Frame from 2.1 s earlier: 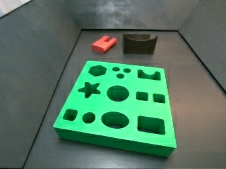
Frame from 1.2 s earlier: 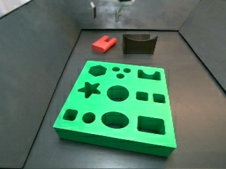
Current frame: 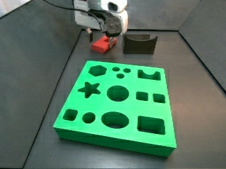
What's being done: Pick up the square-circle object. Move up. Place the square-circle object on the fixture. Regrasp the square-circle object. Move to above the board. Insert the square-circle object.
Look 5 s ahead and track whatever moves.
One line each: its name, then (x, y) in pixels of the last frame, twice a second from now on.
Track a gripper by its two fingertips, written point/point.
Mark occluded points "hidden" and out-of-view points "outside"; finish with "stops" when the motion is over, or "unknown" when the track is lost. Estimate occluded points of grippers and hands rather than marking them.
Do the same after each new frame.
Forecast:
red square-circle peg: (104, 44) (103, 44) (101, 44) (101, 43) (101, 42) (101, 33) (101, 22) (103, 14) (106, 9) (109, 3) (121, 4)
gripper: (110, 47)/(93, 43) (109, 50)/(92, 45) (104, 49)/(97, 46) (105, 48)/(97, 46) (104, 48)/(97, 46) (104, 38)/(96, 36) (105, 29)/(96, 27) (104, 15)/(95, 14) (104, 3)/(95, 2) (117, 5)/(105, 6) (129, 7)/(117, 7)

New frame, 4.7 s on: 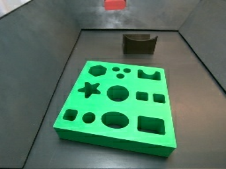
red square-circle peg: (115, 4) (125, 4) (134, 3) (140, 2) (142, 4) (140, 15) (140, 28) (140, 38) stops
gripper: (122, 6)/(111, 7) (133, 7)/(121, 8) (140, 5)/(129, 6) (148, 4)/(137, 5) (150, 4)/(139, 5) (147, 17)/(137, 17) (146, 35)/(136, 35) (146, 40)/(136, 40) (153, 35)/(132, 35) (156, 19)/(133, 19) (162, 6)/(136, 3)

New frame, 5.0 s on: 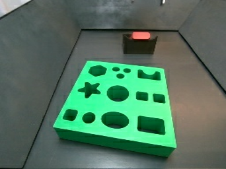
gripper: (162, 6)/(136, 3) (162, 2)/outside (161, 2)/outside (160, 0)/outside outside outside (156, 2)/(131, 1) (151, 21)/(129, 21) (149, 34)/(129, 35) (149, 37)/(129, 38) (144, 37)/(135, 37)

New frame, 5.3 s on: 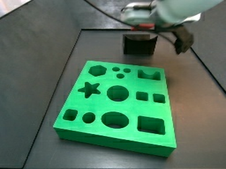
red square-circle peg: (143, 27) hidden hidden hidden hidden hidden (105, 1) (96, 19) (90, 57) (76, 84) (75, 95)
gripper: (149, 27)/(139, 27) (157, 8)/(147, 8) outside outside outside outside outside (111, 9)/(86, 6) (105, 62)/(82, 59) (88, 87)/(67, 85) (87, 97)/(67, 95)

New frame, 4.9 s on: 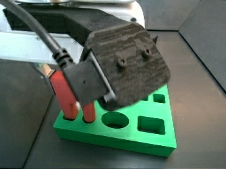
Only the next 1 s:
red square-circle peg: (75, 95) (75, 96) (70, 101)
green board with shaped holes: (118, 107) (118, 107) (112, 107)
gripper: (88, 94)/(67, 92) (88, 96)/(68, 94) (82, 101)/(64, 99)

